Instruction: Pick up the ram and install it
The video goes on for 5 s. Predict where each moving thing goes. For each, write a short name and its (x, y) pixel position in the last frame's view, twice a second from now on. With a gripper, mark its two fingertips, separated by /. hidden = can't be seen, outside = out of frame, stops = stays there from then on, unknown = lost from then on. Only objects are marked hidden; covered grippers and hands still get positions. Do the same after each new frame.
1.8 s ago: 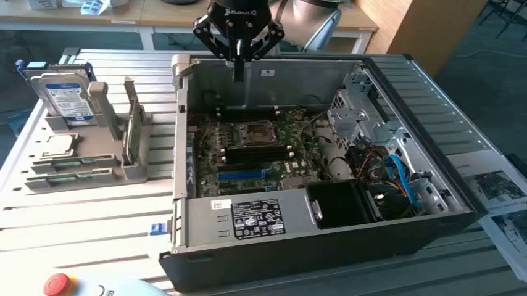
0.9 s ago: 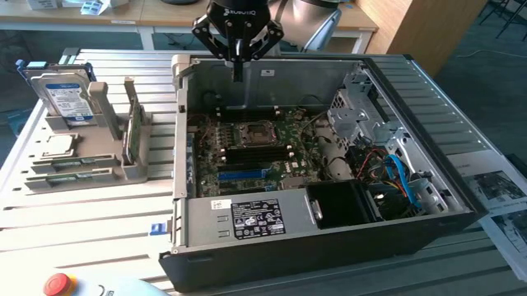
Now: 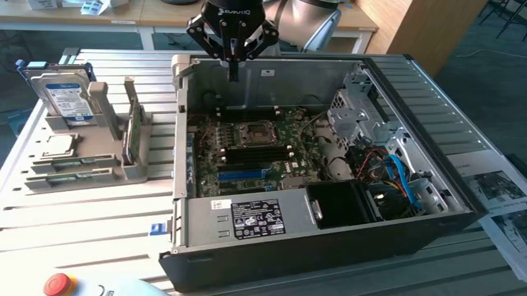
gripper: (232, 79)/(232, 79) (229, 79)/(229, 79) (224, 79)/(224, 79) (218, 79)/(218, 79) (213, 79)/(213, 79) (207, 79)/(207, 79) (200, 79)/(200, 79) (193, 79)/(193, 79) (186, 79)/(186, 79) (179, 79)/(179, 79) (172, 79)/(172, 79)

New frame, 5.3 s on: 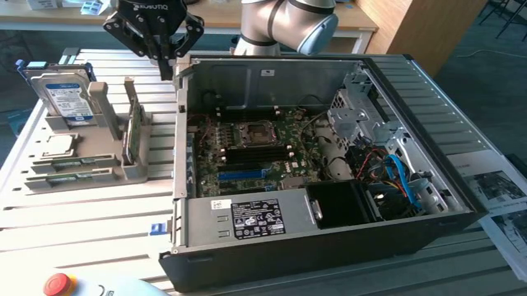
gripper: (168, 79)/(168, 79) (161, 79)/(161, 79) (154, 78)/(154, 78) (147, 78)/(147, 78) (140, 78)/(139, 78) (132, 78)/(132, 78) (123, 78)/(123, 78) (115, 78)/(114, 78) (105, 78)/(105, 78) (96, 78)/(96, 78) (86, 78)/(86, 78)

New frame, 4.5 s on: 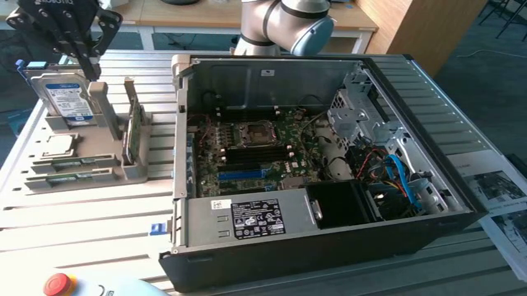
gripper: (96, 78)/(96, 78) (86, 78)/(86, 78) (76, 78)/(76, 78) (65, 78)/(65, 78) (55, 78)/(55, 78) (44, 78)/(44, 78) (37, 78)/(36, 78) (36, 78)/(36, 78) (31, 78)/(31, 78) stops

